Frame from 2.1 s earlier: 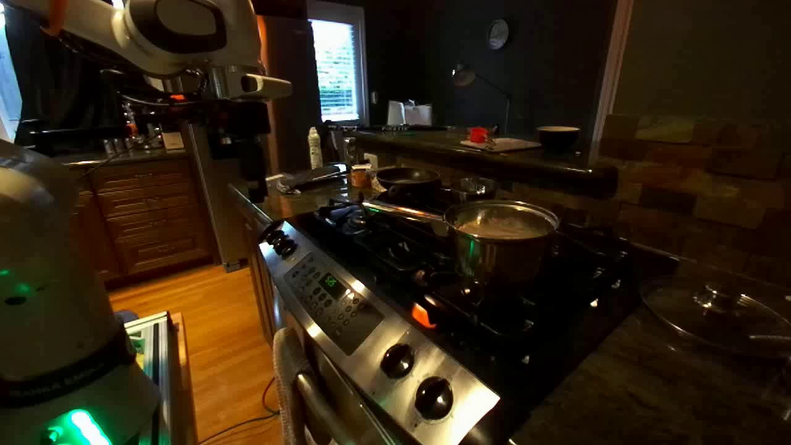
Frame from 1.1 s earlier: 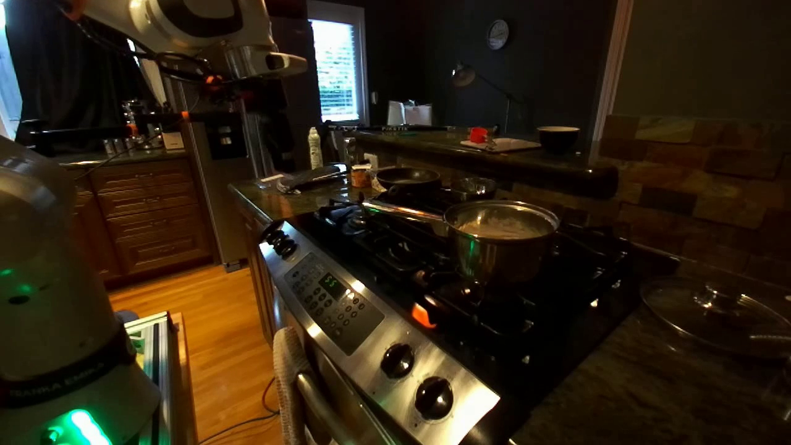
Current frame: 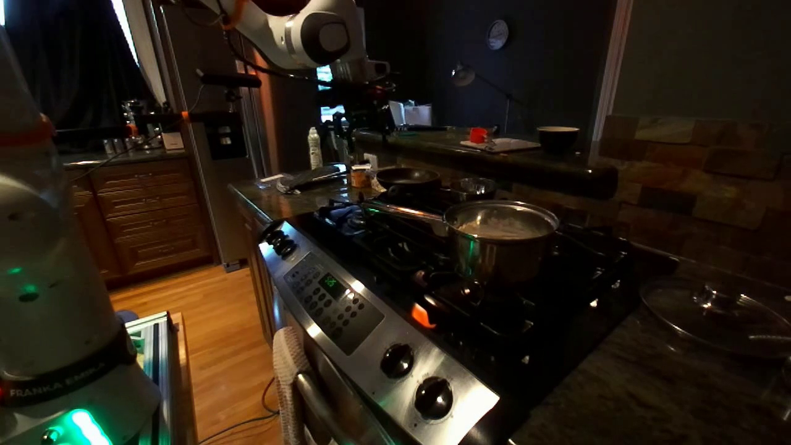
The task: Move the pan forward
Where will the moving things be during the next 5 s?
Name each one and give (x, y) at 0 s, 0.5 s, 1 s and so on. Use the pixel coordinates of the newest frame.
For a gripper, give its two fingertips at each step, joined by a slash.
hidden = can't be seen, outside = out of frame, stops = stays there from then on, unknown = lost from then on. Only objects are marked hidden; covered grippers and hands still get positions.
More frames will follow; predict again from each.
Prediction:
gripper: (387, 148)/(355, 151) (386, 147)/(355, 150) (390, 153)/(359, 155) (403, 168)/(372, 170) (403, 184)/(382, 185) (400, 189)/(388, 190) (405, 186)/(384, 188) (402, 188)/(389, 189) (405, 189)/(388, 190) (408, 189)/(385, 191) (402, 190)/(392, 191)

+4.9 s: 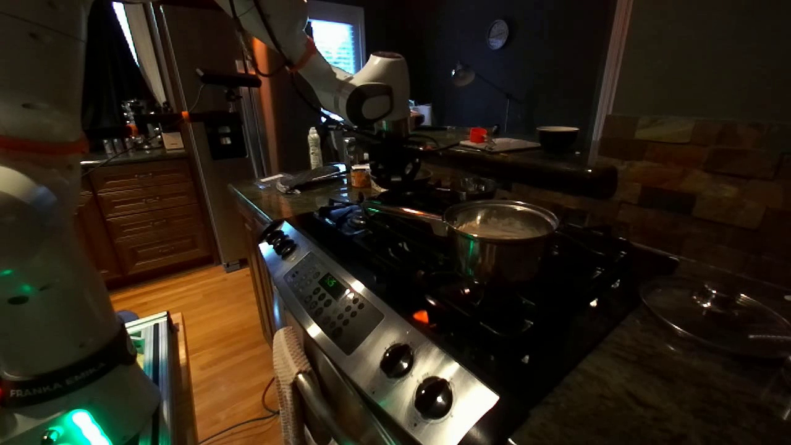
small dark frying pan: (400, 179) (399, 172) (398, 169) (398, 169) (384, 176) (370, 183) (358, 189) (351, 193) (351, 193) (354, 194) (359, 195)
gripper: (402, 191)/(392, 191) (402, 184)/(391, 185) (401, 180)/(391, 180) (404, 181)/(393, 180) (394, 188)/(382, 187) (379, 193)/(367, 193) (370, 203)/(357, 202) (362, 211)/(349, 210) (363, 213)/(350, 212) (370, 212)/(357, 212) (386, 211)/(374, 212)

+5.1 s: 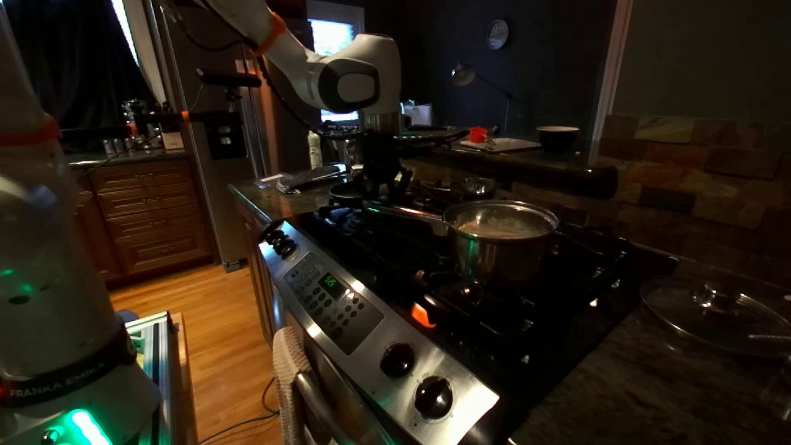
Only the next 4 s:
gripper: (390, 211)/(378, 212) (400, 212)/(389, 215) (403, 208)/(392, 212) (403, 209)/(392, 212) (405, 210)/(396, 214) (407, 209)/(400, 213) (412, 204)/(405, 209) (412, 203)/(405, 207) (417, 191)/(404, 200)

